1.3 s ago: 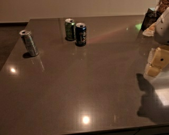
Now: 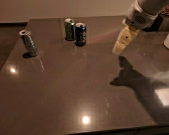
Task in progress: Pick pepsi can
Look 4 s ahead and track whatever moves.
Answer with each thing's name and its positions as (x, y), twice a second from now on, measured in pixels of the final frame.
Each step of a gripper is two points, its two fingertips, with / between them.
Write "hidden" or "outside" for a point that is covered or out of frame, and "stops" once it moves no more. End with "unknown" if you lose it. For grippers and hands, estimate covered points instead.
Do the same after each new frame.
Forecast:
blue Pepsi can: (81, 35) (81, 35) (81, 35) (81, 35) (81, 35) (81, 35) (81, 34) (81, 32) (80, 27)
robot gripper: (115, 52)/(124, 23) (103, 48)/(113, 21) (90, 43)/(103, 20) (80, 39)/(94, 19) (75, 37)/(89, 18) (72, 37)/(85, 19) (73, 36)/(83, 24) (75, 32)/(83, 24) (75, 28)/(83, 21)

